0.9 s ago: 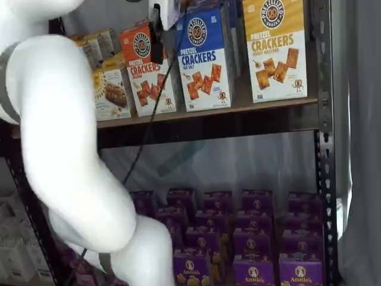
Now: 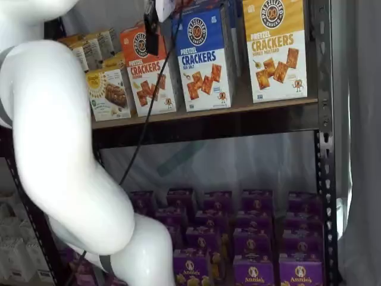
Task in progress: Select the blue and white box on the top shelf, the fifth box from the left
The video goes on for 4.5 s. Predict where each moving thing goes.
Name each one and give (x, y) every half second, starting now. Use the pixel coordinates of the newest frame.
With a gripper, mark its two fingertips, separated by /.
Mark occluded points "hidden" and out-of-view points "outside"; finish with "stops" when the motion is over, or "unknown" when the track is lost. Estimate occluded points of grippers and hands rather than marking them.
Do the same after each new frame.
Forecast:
robot gripper: (152, 55)/(156, 51) (155, 35)/(159, 32) (168, 25)/(172, 22) (181, 27)/(184, 23) (187, 32)/(189, 28) (188, 37)/(190, 33) (188, 41)/(190, 36) stops

